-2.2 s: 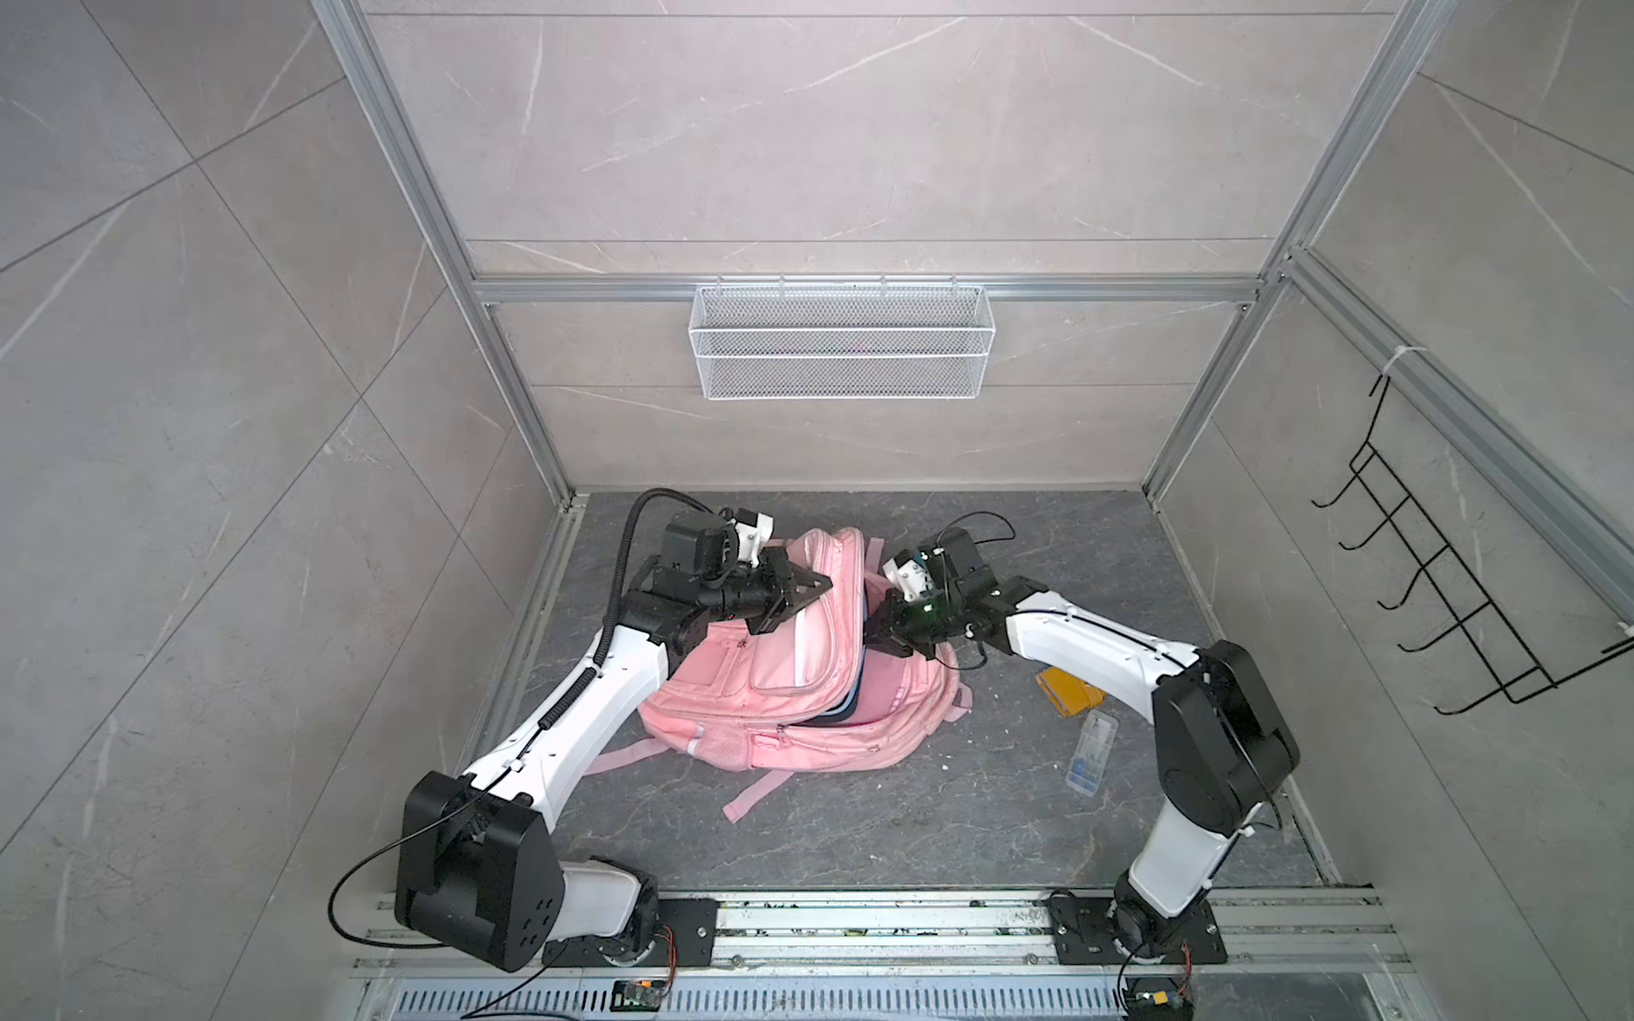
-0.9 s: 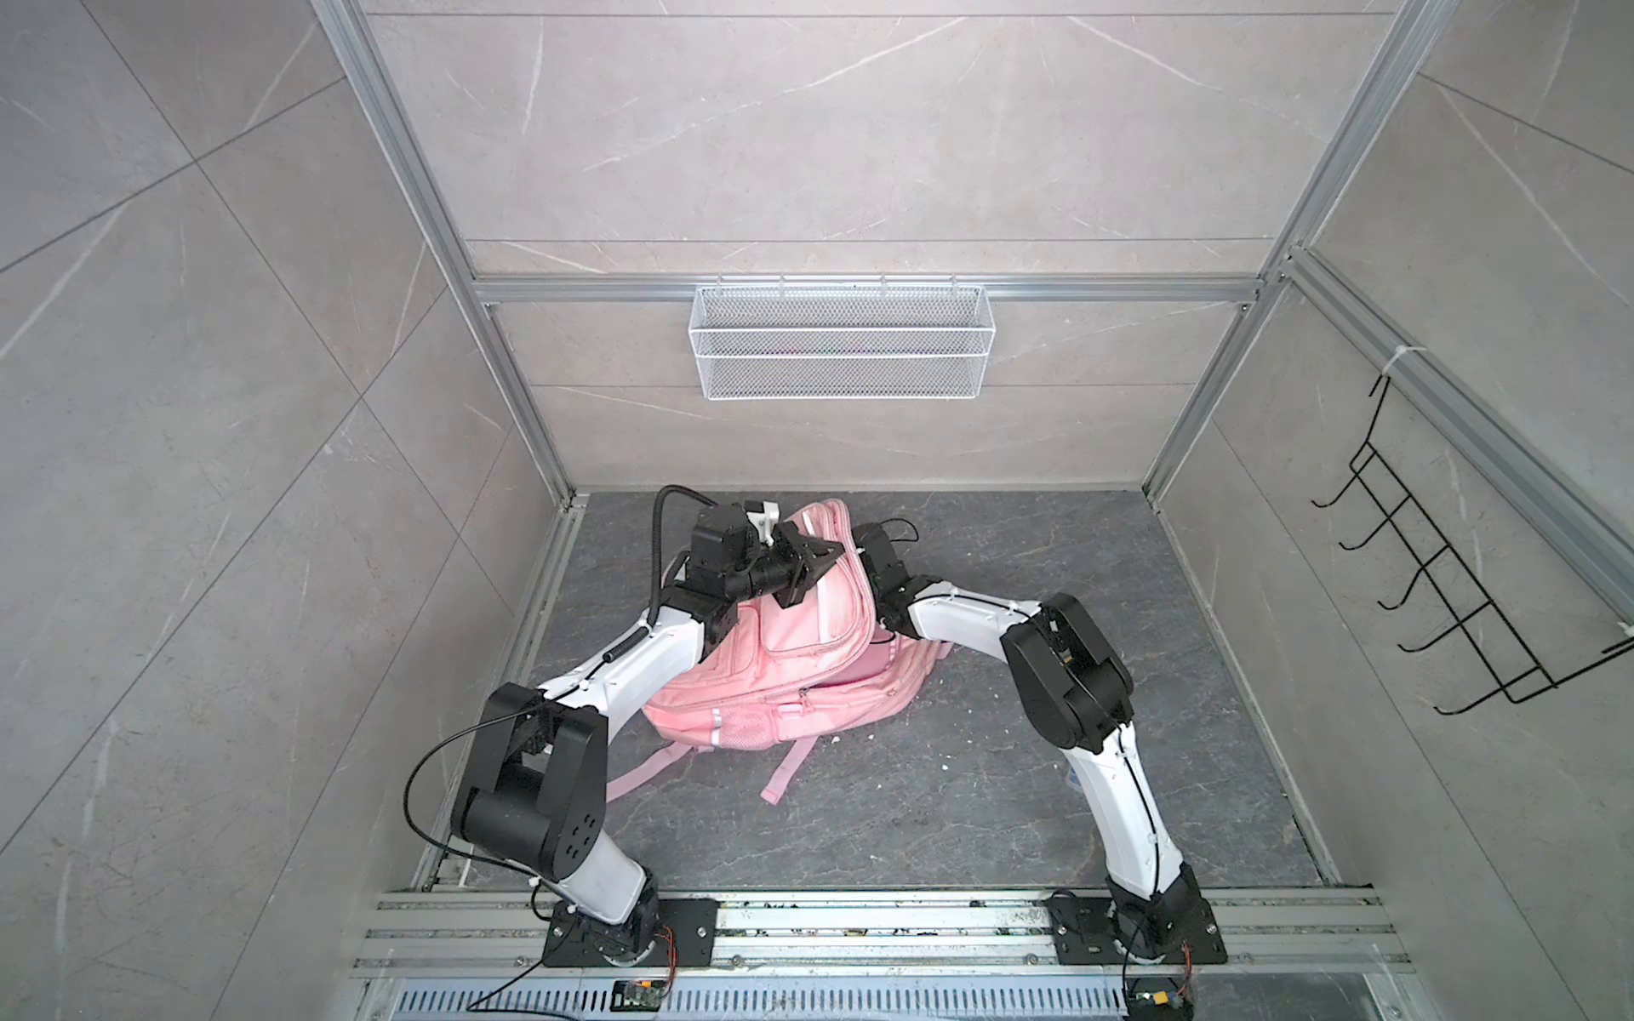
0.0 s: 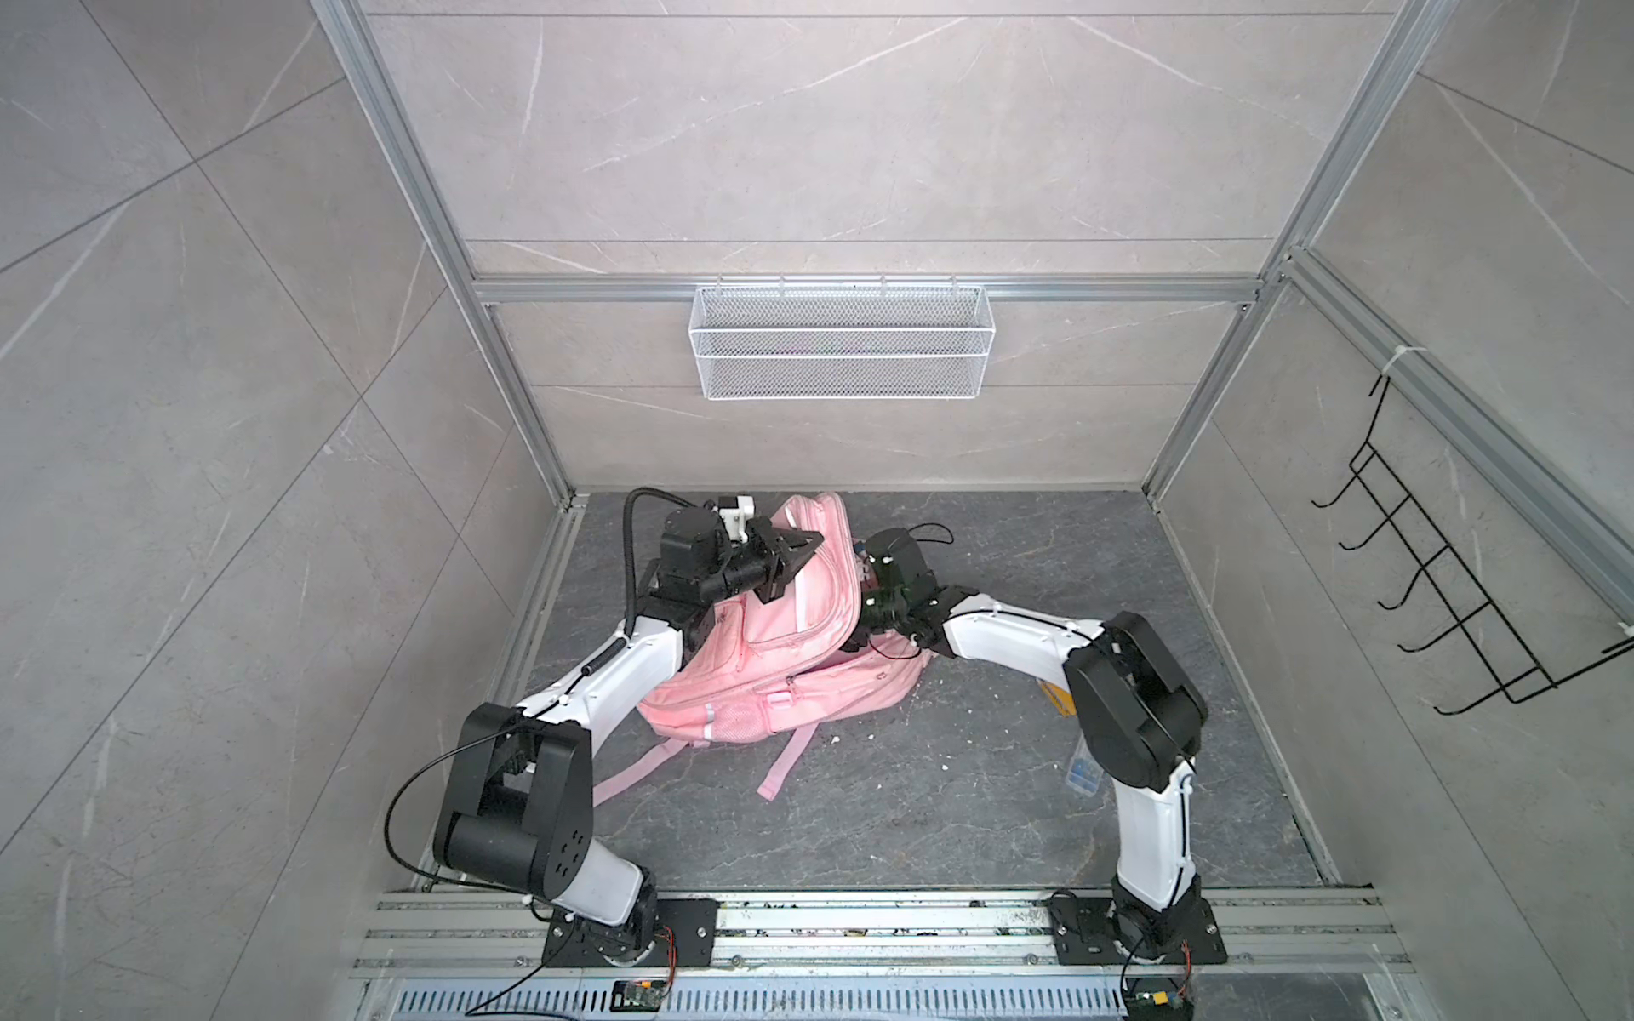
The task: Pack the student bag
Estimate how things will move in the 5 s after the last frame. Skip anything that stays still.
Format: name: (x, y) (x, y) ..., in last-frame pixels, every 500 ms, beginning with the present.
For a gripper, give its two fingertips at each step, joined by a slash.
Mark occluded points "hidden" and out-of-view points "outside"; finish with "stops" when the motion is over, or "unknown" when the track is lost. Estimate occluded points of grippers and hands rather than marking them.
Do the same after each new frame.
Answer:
robot's left gripper: (821, 539)/(821, 538) (821, 551)/(821, 550) (871, 575)/(872, 575) (866, 590)/(885, 569) (775, 728)/(811, 693) (744, 725)/(767, 681) (742, 714)/(761, 673) (727, 710)/(744, 668) (713, 712)/(730, 668) (717, 683)/(724, 666) (720, 678)/(723, 670)
robot's right gripper: (775, 614)/(801, 633) (865, 590)/(900, 610) (945, 619)/(989, 641) (932, 639)/(978, 655) (852, 675)/(903, 672) (813, 717)/(853, 703) (828, 718)/(848, 709) (833, 716)/(835, 715) (839, 717)/(840, 716) (854, 703)/(862, 699) (813, 701)/(837, 691)

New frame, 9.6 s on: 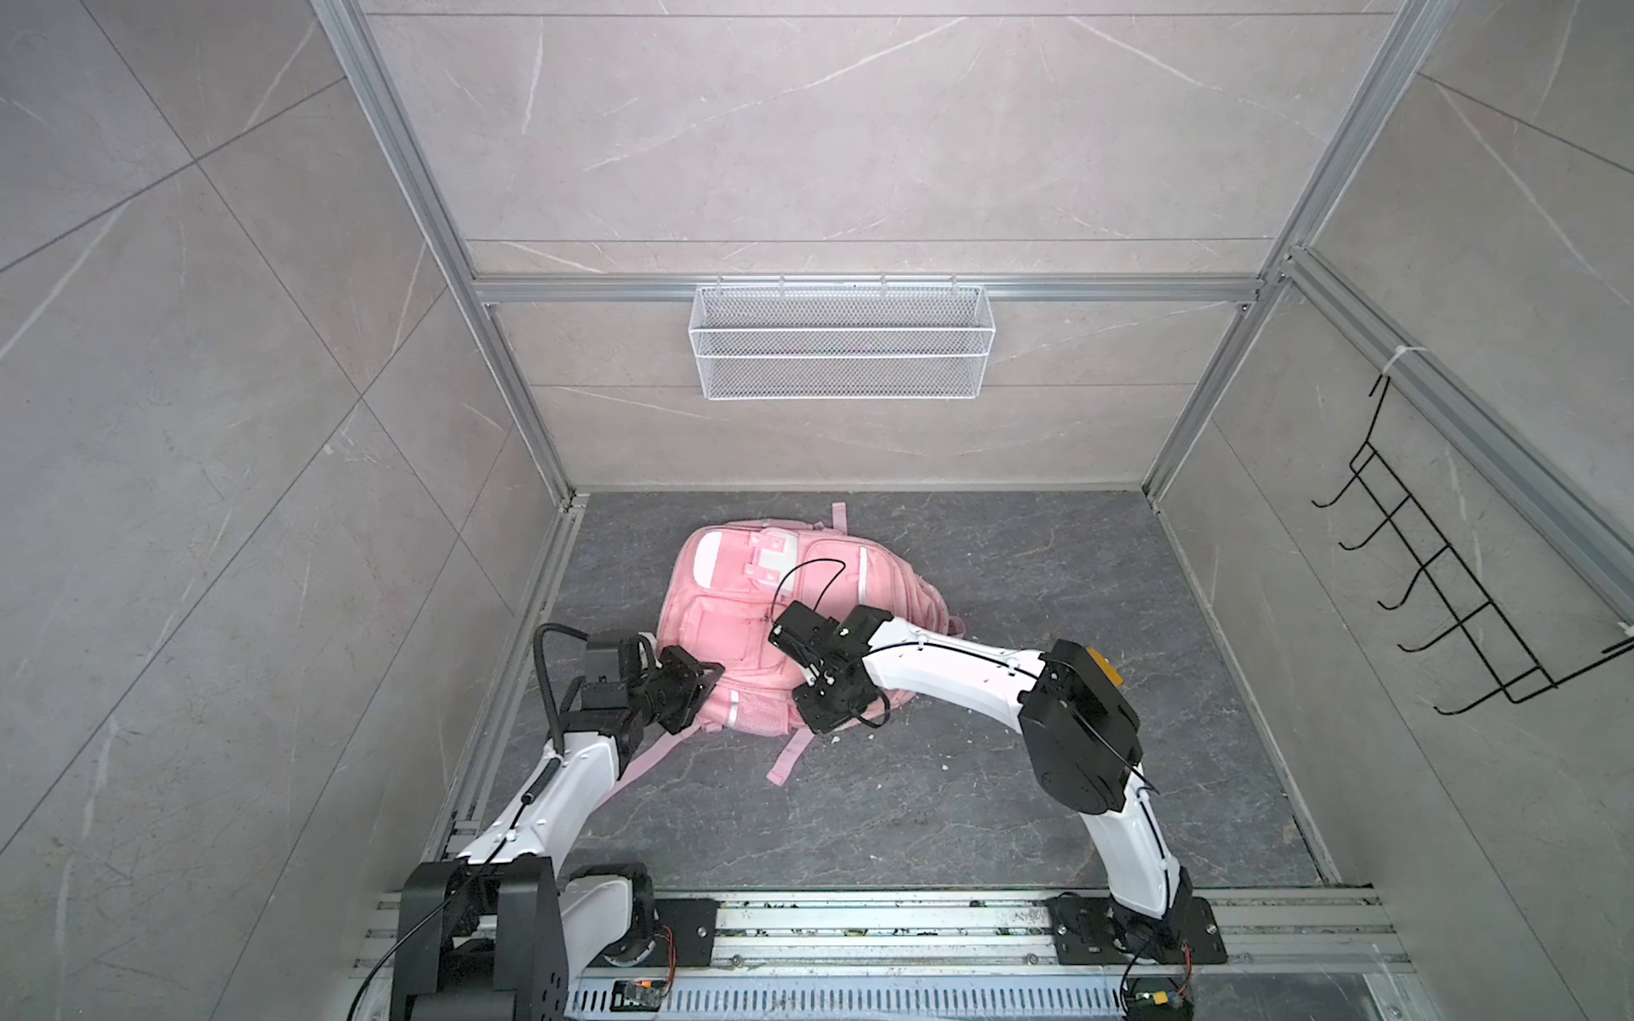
pink backpack: (797, 628) (795, 628) (793, 628) (788, 628) (780, 628) (772, 630) (765, 633) (759, 635) (769, 638) (782, 637) (797, 636)
robot's left gripper: (720, 671)/(721, 669) (719, 672)/(720, 670) (717, 673)/(717, 671) (713, 674)/(714, 672) (695, 678)/(717, 646) (724, 739)/(754, 699) (747, 706)/(748, 706) (738, 703)/(739, 702) (732, 690)/(733, 689) (724, 680)/(725, 679) (677, 657)/(724, 621)
robot's right gripper: (818, 722)/(833, 714) (824, 719)/(831, 715) (838, 714)/(845, 711) (881, 704)/(888, 703) (875, 708)/(882, 705) (807, 734)/(812, 730) (793, 744)/(798, 739) (832, 733)/(836, 731) (885, 671)/(889, 670) (893, 700)/(897, 698) (867, 705)/(870, 703)

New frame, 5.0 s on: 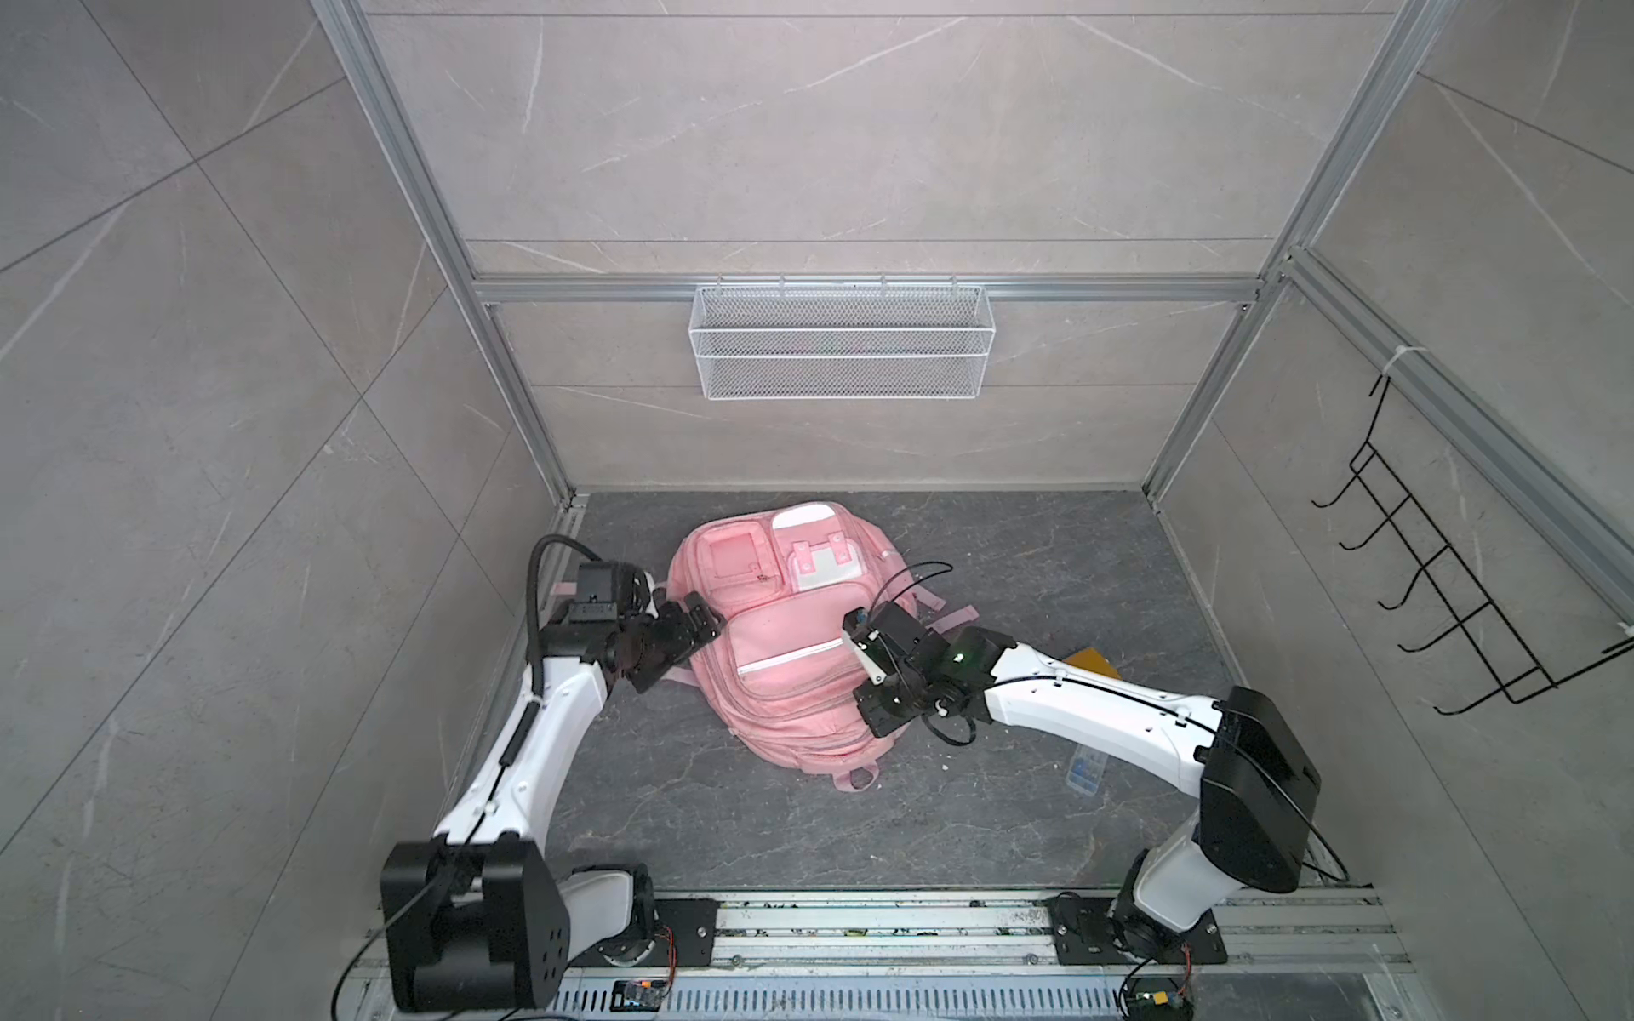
robot's left gripper: (677, 657)/(724, 621) (724, 737)/(759, 694) (735, 712)/(736, 711) (728, 700)/(729, 699) (726, 710)/(727, 710) (725, 713)/(726, 713) (712, 712)/(743, 685) (705, 669)/(742, 640) (711, 670)/(738, 648) stops
robot's right gripper: (867, 705)/(870, 703) (810, 731)/(813, 729) (837, 731)/(840, 729) (892, 670)/(895, 668) (897, 640)/(900, 639) (898, 642)/(907, 638) (891, 638)/(931, 613) (880, 685)/(908, 644) (859, 690)/(879, 646) (844, 698)/(862, 654) (834, 718)/(851, 676)

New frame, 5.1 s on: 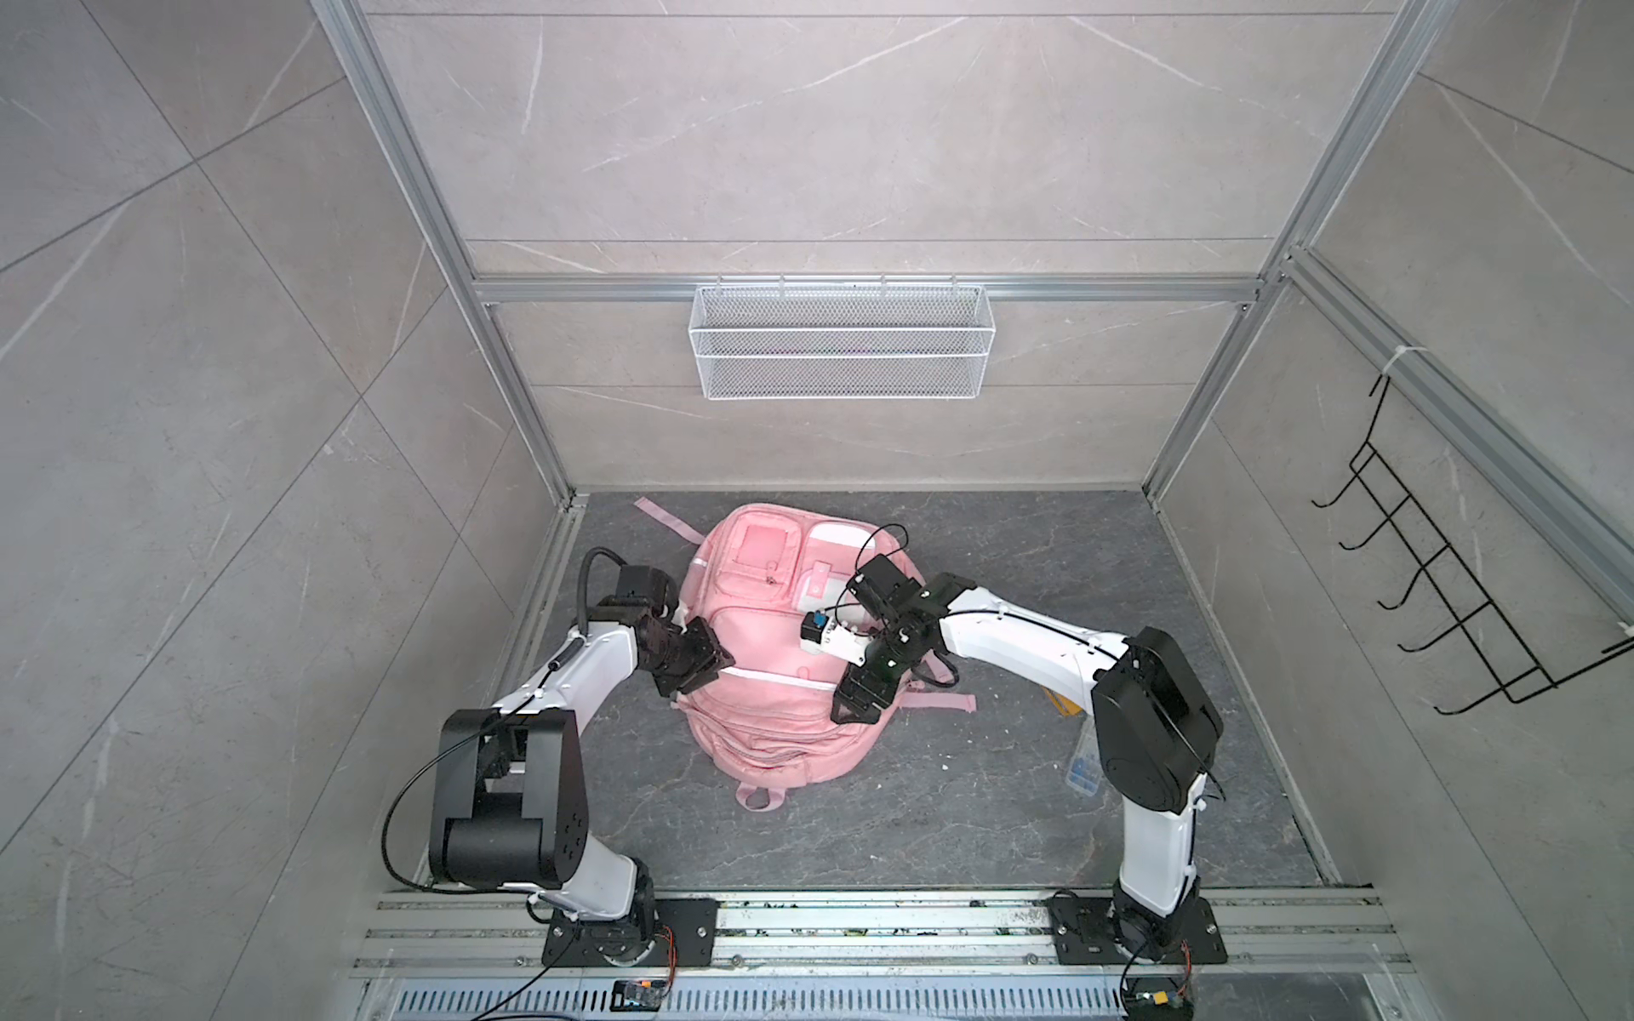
pink backpack: (794, 643) (794, 643) (794, 643) (803, 639) (812, 635) (817, 633) (817, 633) (820, 632) (828, 622) (823, 629) (812, 624)
robot's left gripper: (721, 671)/(734, 660) (722, 672)/(735, 660) (722, 673)/(736, 662) (740, 691)/(754, 684) (796, 649)/(823, 652) (829, 660)/(852, 668) (848, 662)/(848, 662) (849, 627)/(849, 627) (857, 597)/(857, 597) (813, 605)/(839, 575) (675, 590)/(719, 559)
robot's right gripper: (835, 722)/(852, 681) (844, 723)/(854, 698) (849, 705)/(853, 698) (885, 671)/(887, 669) (904, 660)/(907, 659) (908, 657)/(911, 655) (909, 653)/(912, 652) (895, 677)/(897, 674) (862, 669)/(864, 667) (887, 656)/(889, 654) (898, 650)/(900, 649)

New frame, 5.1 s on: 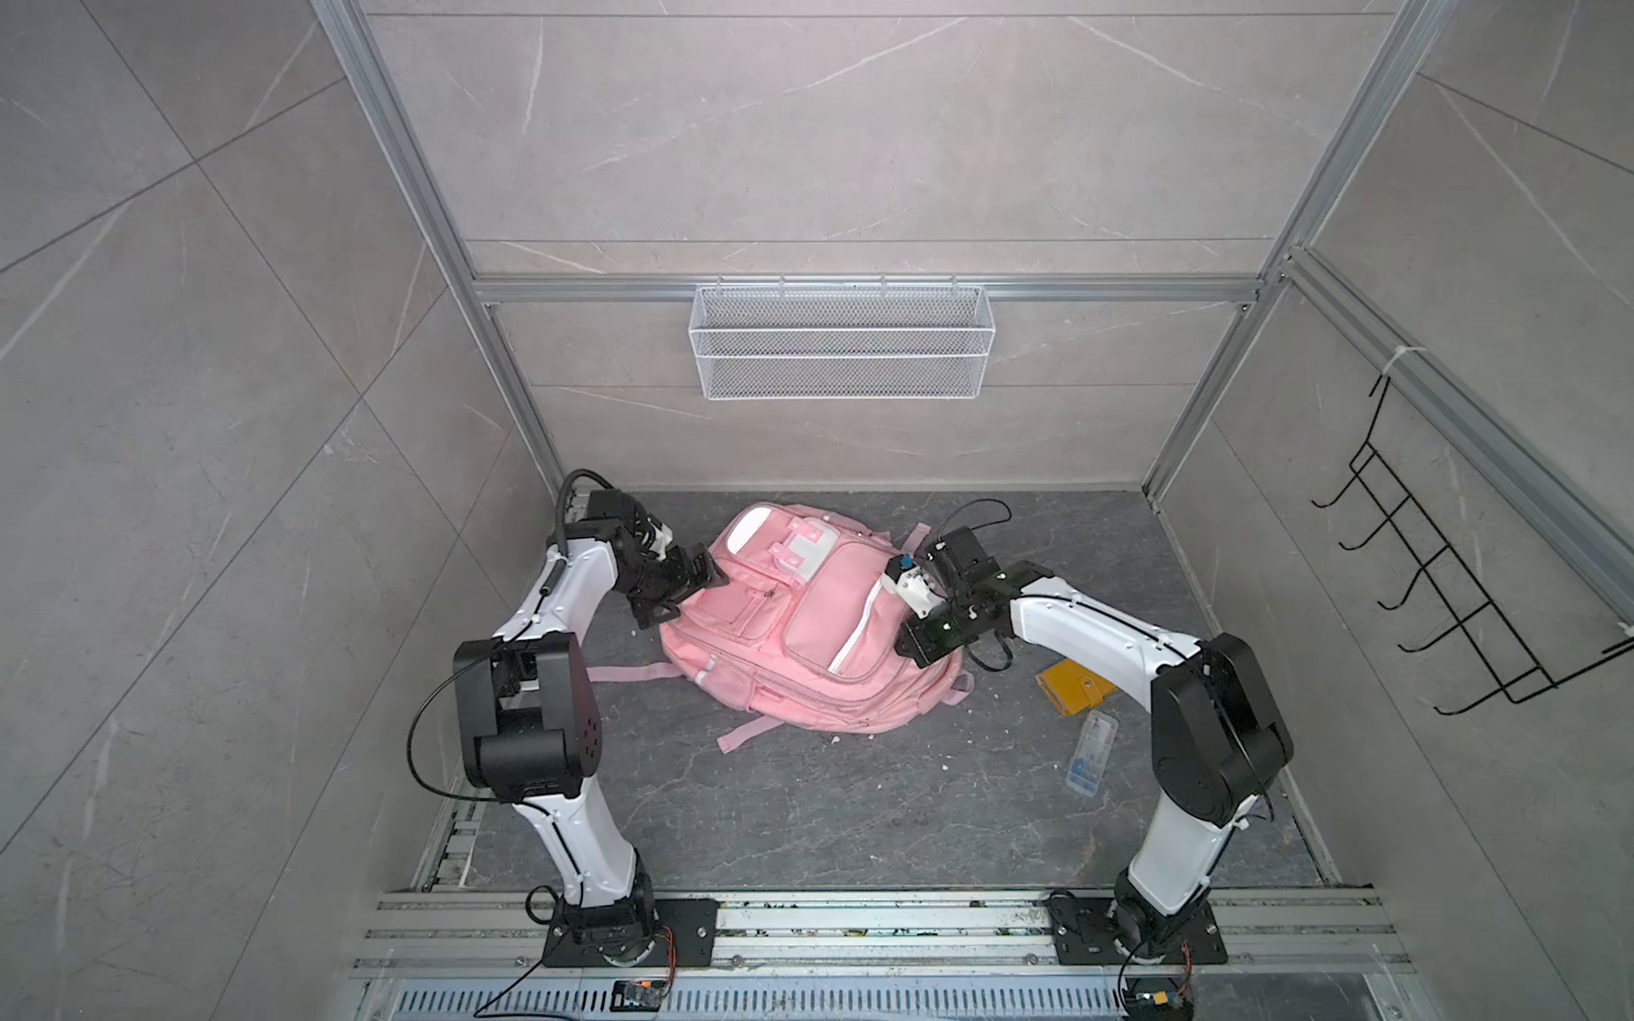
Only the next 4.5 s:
robot's left gripper: (683, 607)/(728, 578) (720, 676)/(767, 654) (753, 657)/(786, 637) (853, 629)/(879, 618) (876, 630)/(891, 624) (843, 623)/(873, 612) (886, 642)/(886, 642) (891, 594)/(891, 594) (904, 566)/(904, 566) (895, 567)/(895, 567)
robot's right gripper: (898, 651)/(901, 649) (901, 642)/(903, 640) (900, 638)/(903, 637) (894, 640)/(896, 638) (893, 639)/(896, 637) (894, 638)/(896, 637) (896, 641)/(899, 640) (906, 660)/(908, 658) (868, 642)/(872, 641) (860, 646)/(868, 644)

